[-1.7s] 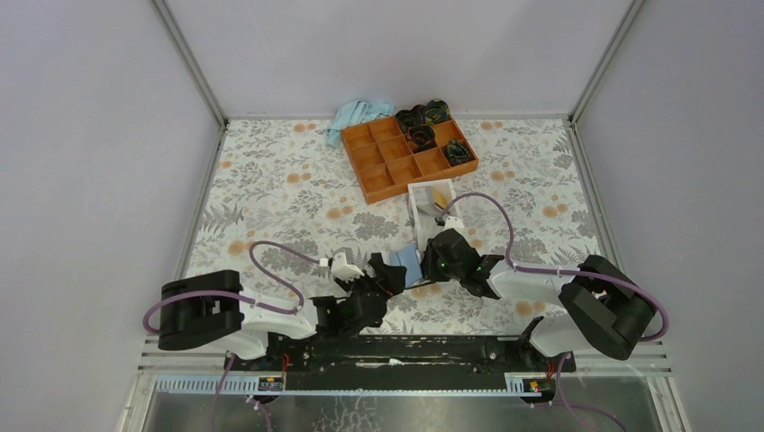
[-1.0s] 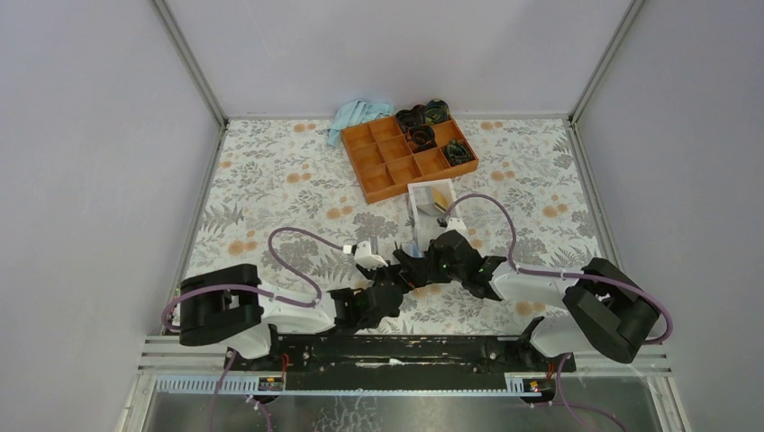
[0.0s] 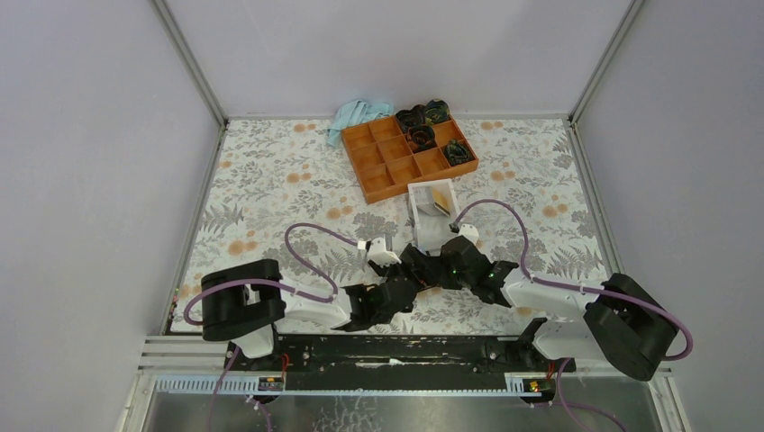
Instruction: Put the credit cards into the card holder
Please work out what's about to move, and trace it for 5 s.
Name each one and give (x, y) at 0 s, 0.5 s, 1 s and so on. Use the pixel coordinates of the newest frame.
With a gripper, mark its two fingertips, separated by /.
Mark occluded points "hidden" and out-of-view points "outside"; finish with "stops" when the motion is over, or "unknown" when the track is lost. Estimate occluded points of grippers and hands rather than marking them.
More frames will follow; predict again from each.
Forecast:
black card holder with blue sleeves: (419, 267) (418, 266) (413, 265) (405, 265) (403, 265) (410, 270) (416, 275) stops
robot's left gripper: (412, 264)/(438, 257) (412, 264)/(438, 257) (406, 264)/(432, 257) (395, 267)/(421, 260) (392, 268)/(418, 260) (400, 265)/(426, 258) (406, 265)/(433, 259) (409, 267)/(434, 259) (420, 266)/(432, 261) (415, 269)/(428, 265) (408, 260)/(430, 258)
robot's right gripper: (433, 277)/(436, 277) (432, 278)/(435, 279) (426, 277)/(429, 277) (415, 279)/(418, 279) (412, 281)/(415, 281) (418, 284)/(423, 284) (425, 287)/(431, 288) (425, 287)/(431, 287) (425, 287)/(431, 287) (422, 291)/(428, 291) (421, 292)/(427, 292)

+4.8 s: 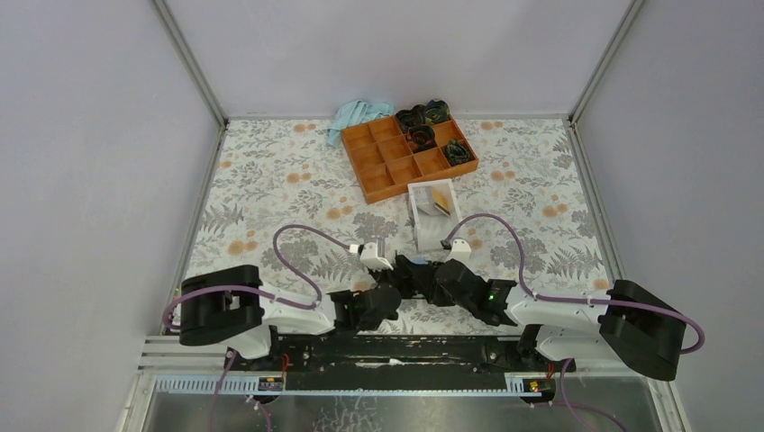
robot's left gripper: (411, 266)/(430, 263) (407, 248)/(428, 245) (369, 259)/(383, 253) (375, 271)/(377, 269) (398, 270)/(398, 270) (413, 274)/(414, 274) (423, 277)/(423, 277) (423, 285)/(423, 285) (417, 290)/(417, 290) stops
robot's right gripper: (422, 291)/(428, 291) (419, 294)/(425, 294) (419, 294)/(425, 293) (419, 294)/(425, 293) (419, 294)/(425, 293) (421, 295)/(431, 294) (427, 293)/(437, 292) (435, 291)/(446, 290) (437, 287)/(444, 286) (436, 283)/(444, 282) (442, 281)/(447, 281)

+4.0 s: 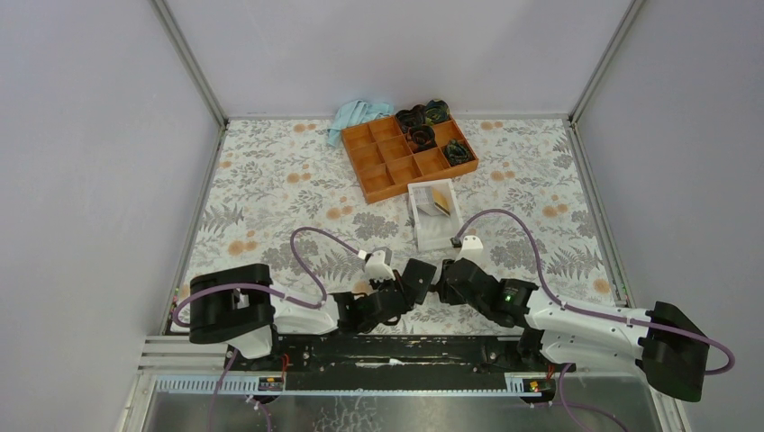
robot's right gripper: (437, 286)/(444, 285) (436, 282)/(444, 281) (442, 281)/(447, 281) (443, 285)/(446, 284) (439, 283)/(441, 283) (435, 283)/(438, 283) (431, 282)/(433, 281) (428, 280)/(430, 280) stops

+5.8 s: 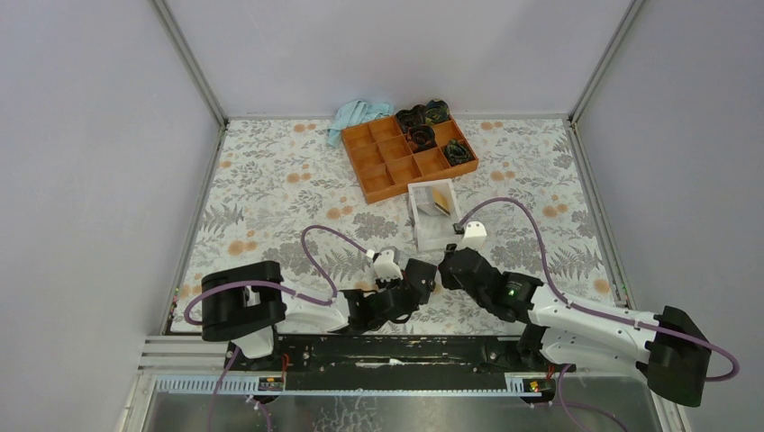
robot's right gripper: (440, 266)/(443, 265) (440, 281)/(440, 281) (435, 283)/(435, 283) (431, 285)/(432, 285) (429, 285)/(430, 285) (427, 283)/(427, 283) (427, 282)/(427, 282) (426, 280)/(426, 279) stops

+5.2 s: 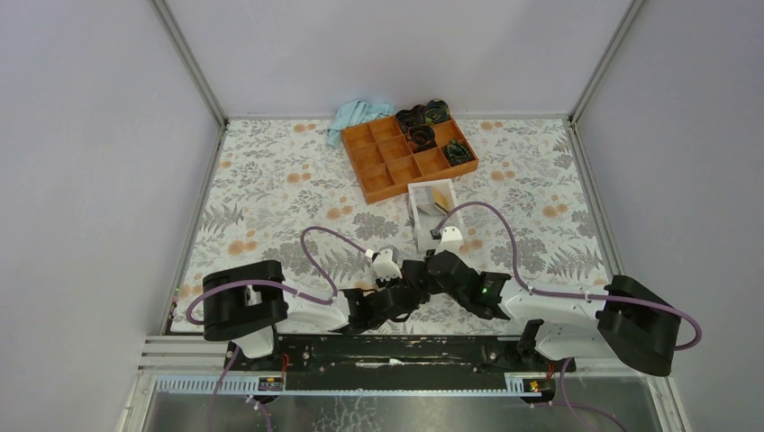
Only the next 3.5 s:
robot's right gripper: (421, 273)/(422, 273) (422, 273)/(423, 273) (421, 274)/(422, 274) (420, 275)/(421, 275) (420, 275)/(422, 275) (425, 268)/(426, 268) (436, 264)/(439, 264) (434, 273)/(435, 273)

